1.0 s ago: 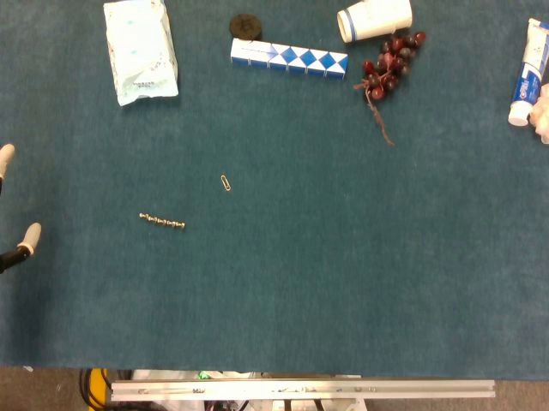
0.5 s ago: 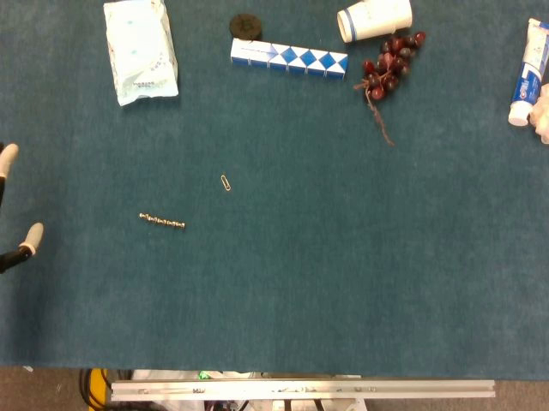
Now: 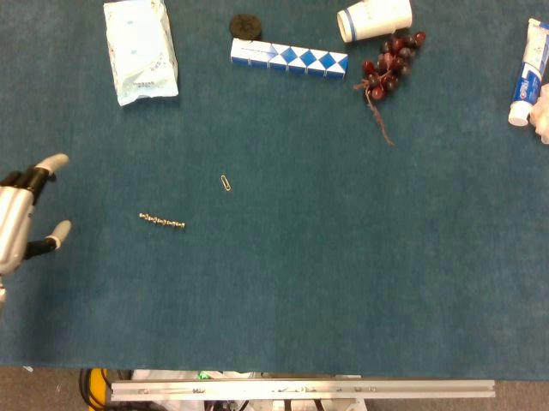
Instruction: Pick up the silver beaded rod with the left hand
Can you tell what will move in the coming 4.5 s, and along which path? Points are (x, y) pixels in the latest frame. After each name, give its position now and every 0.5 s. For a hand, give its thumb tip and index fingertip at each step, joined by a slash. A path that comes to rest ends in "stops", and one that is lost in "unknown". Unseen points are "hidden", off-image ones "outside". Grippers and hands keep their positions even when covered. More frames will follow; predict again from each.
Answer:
silver beaded rod: (162, 221) (162, 221) (162, 221) (162, 221) (162, 221) (162, 221) (162, 222) (164, 221) (163, 216) (161, 208)
left robot hand: (67, 223)/(66, 158) (112, 221)/(117, 190) (136, 224)/(140, 203) (144, 221)/(147, 206) (147, 223)/(150, 209) (150, 223)/(152, 212) (150, 222)/(151, 214) (152, 220)/(152, 213) (150, 215)/(150, 209) (159, 211)/(158, 205)

